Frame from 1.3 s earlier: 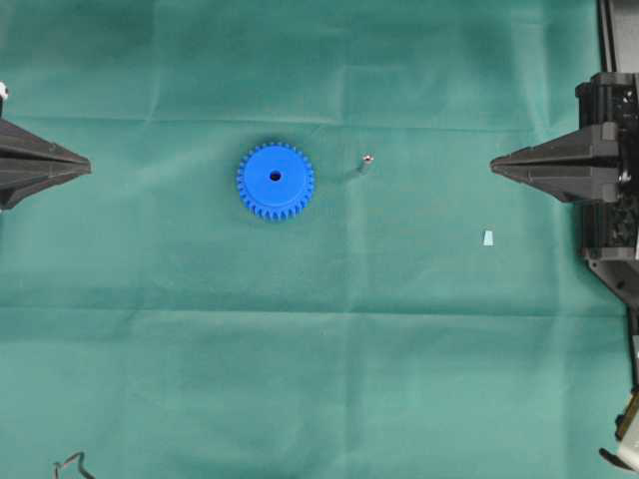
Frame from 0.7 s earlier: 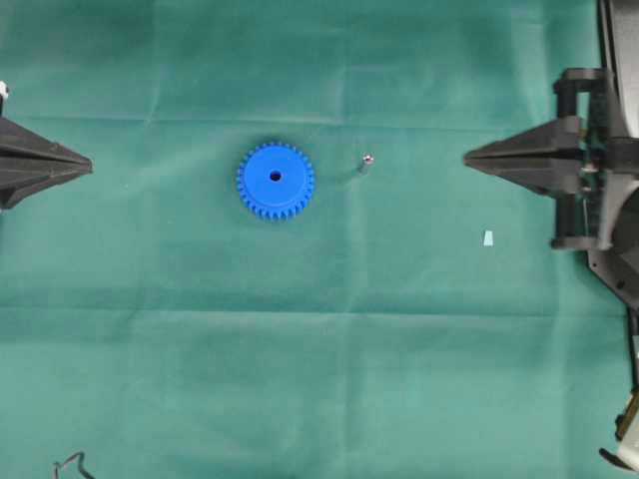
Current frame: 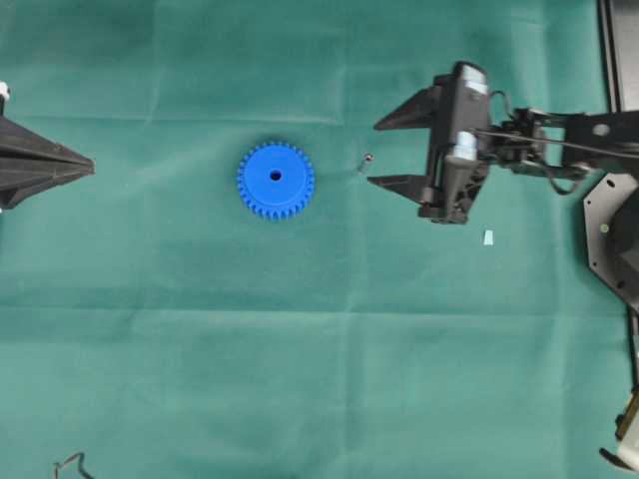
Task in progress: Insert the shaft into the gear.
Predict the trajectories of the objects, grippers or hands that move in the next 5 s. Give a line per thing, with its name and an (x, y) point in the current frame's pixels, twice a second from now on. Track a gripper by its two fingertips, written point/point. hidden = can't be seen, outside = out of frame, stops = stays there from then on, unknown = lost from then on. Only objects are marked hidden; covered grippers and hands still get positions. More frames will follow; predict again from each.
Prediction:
small metal shaft: (365, 164) (365, 164) (365, 163) (365, 155) (363, 138) (335, 139) (290, 150) (274, 160) (274, 170) (276, 176) (278, 177)
robot's right gripper: (373, 182)/(385, 128) (365, 184)/(379, 135) (368, 166)/(372, 151) (368, 164)/(371, 154) (366, 140)/(370, 129) (363, 141)/(366, 129) (286, 159)/(288, 147) (278, 159)/(281, 147) (273, 174)/(275, 164) stops

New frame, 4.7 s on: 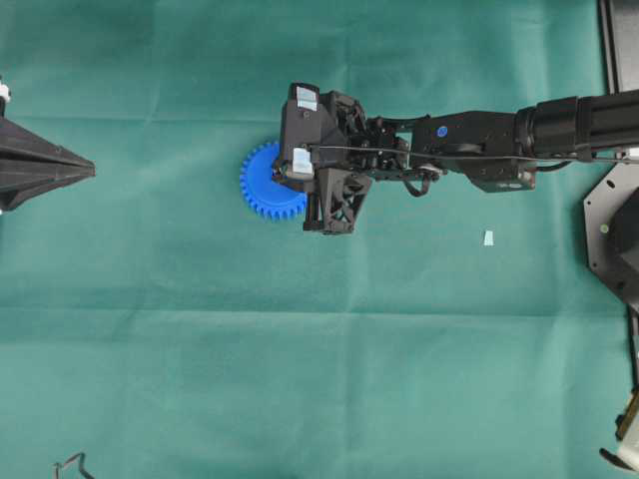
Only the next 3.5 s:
robot's right gripper: (278, 177)/(280, 167) (275, 183)/(281, 158) (270, 192)/(283, 134) (306, 166)/(319, 97) (429, 168)/(438, 93) (477, 178)/(484, 104) (469, 181)/(477, 108) (470, 181)/(477, 108)

